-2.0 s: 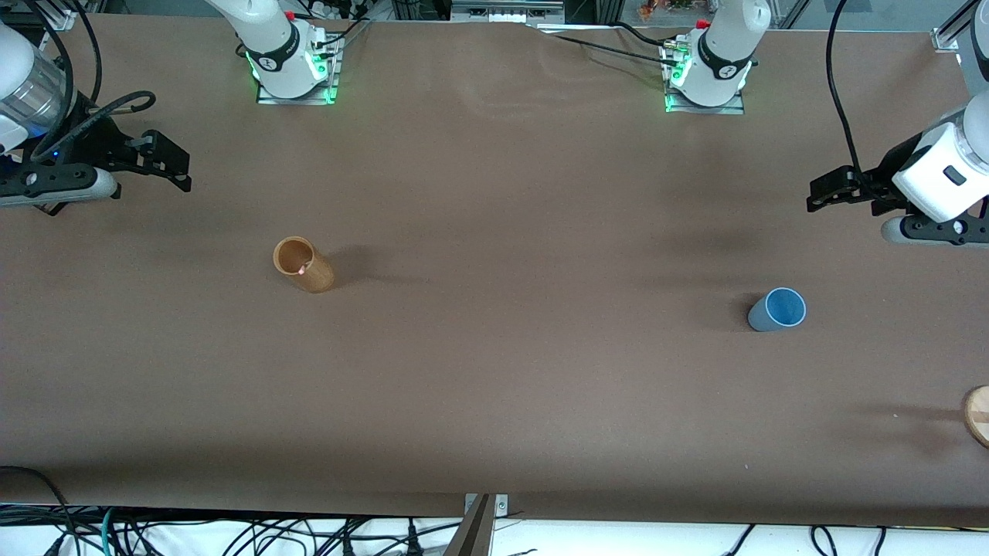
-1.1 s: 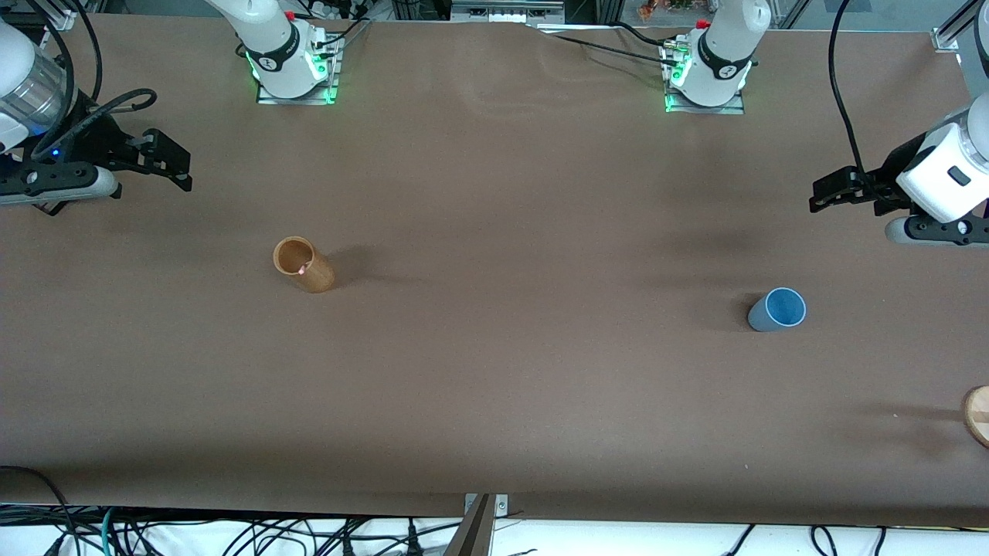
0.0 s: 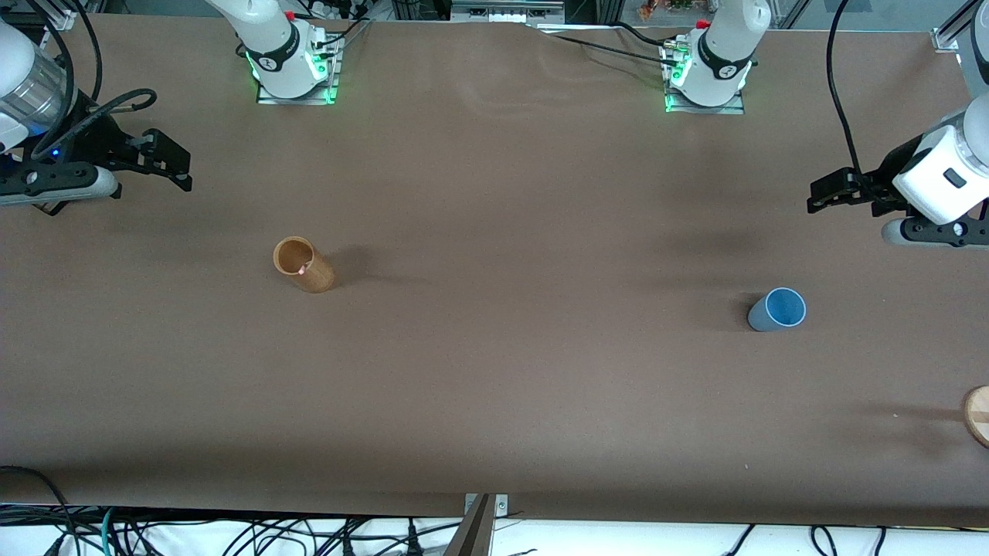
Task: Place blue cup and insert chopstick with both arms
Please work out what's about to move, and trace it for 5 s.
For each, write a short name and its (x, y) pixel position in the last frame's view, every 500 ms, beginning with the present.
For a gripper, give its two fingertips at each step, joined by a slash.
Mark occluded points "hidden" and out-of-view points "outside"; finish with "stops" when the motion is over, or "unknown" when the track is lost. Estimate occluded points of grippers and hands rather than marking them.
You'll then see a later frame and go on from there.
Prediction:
pink chopstick: (309, 272) (309, 272) (309, 272) (309, 272) (309, 272) (309, 272) hidden hidden hidden hidden (287, 263)
robot's left gripper: (811, 207)/(870, 210) (807, 210)/(866, 213) (807, 210)/(865, 213) (802, 211)/(860, 215) (796, 227)/(851, 229) (769, 268)/(816, 268) (755, 300)/(800, 300) (749, 314)/(793, 314) (743, 317)/(785, 317) (747, 318)/(780, 320) (764, 320)/(766, 320)
robot's right gripper: (123, 193)/(187, 187) (123, 193)/(187, 187) (117, 192)/(181, 186) (127, 195)/(190, 188) (179, 206)/(237, 196) (254, 256)/(302, 245) (279, 274)/(323, 262) (294, 271)/(321, 264) (297, 271)/(314, 267) (302, 272)/(306, 271) (287, 276)/(291, 275)

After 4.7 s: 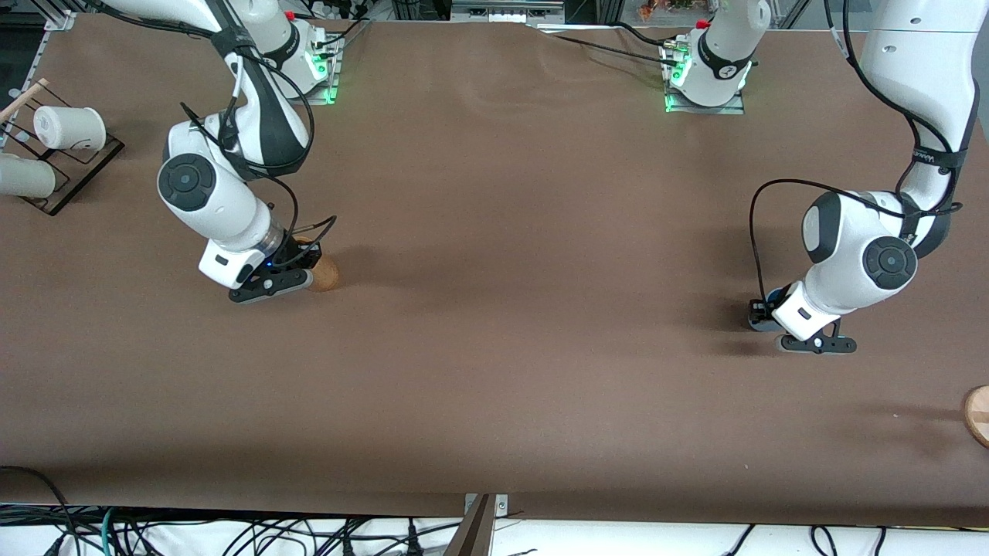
blue cup: (777, 309) (776, 313) (715, 312) hidden hidden hidden hidden hidden hidden (530, 276) (530, 276)
pink chopstick: hidden (284, 260) (238, 228) (226, 246) (237, 261) (240, 261) (248, 261) (336, 259) (425, 257) (502, 256) (513, 267)
robot's left gripper: (752, 319)/(775, 320) (763, 321)/(766, 321) (678, 314)/(681, 314) (554, 278)/(556, 278) (519, 276)/(521, 277) (514, 281)/(517, 281) (499, 285)/(526, 285) (544, 274)/(593, 269) (697, 252)/(756, 246) (792, 235)/(854, 236) (826, 236)/(887, 239)
robot's right gripper: (301, 275)/(305, 274) (272, 269)/(277, 268) (225, 231)/(230, 230) (217, 255)/(222, 254) (227, 270)/(232, 268) (228, 271)/(233, 270) (229, 271)/(234, 270) (247, 267)/(252, 265) (388, 266)/(393, 266) (493, 259)/(497, 259) (503, 269)/(508, 269)

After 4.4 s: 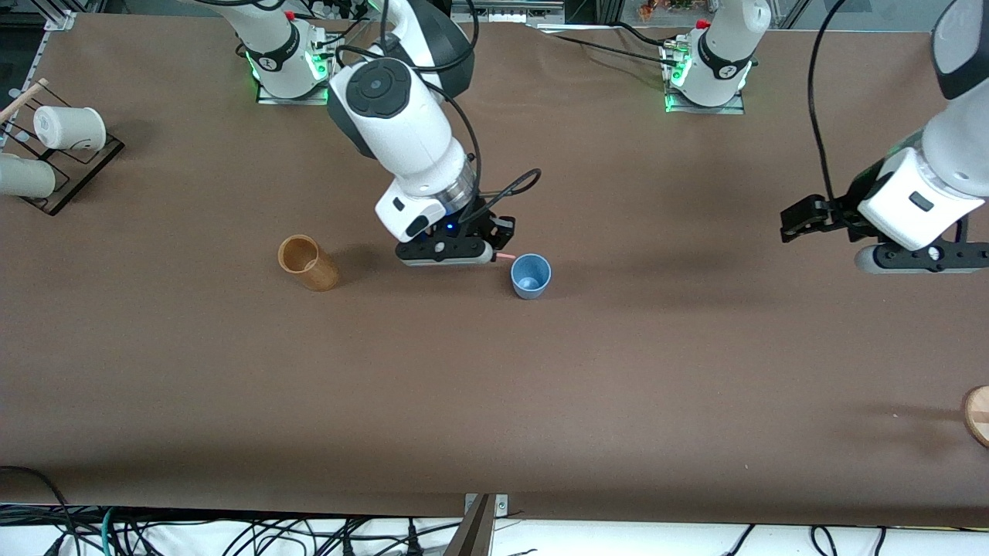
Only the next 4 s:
pink chopstick: (501, 255) (511, 266) (522, 276) (521, 286) stops
robot's left gripper: (785, 235)/(847, 235) (822, 235)/(884, 239) stops
robot's right gripper: (488, 258)/(492, 258) (503, 269)/(507, 269) (507, 275)/(512, 275) (495, 271)/(530, 272) (412, 273)/(465, 272) (276, 277)/(334, 274) (235, 261)/(295, 254) (163, 228)/(221, 220) (147, 211)/(207, 202)

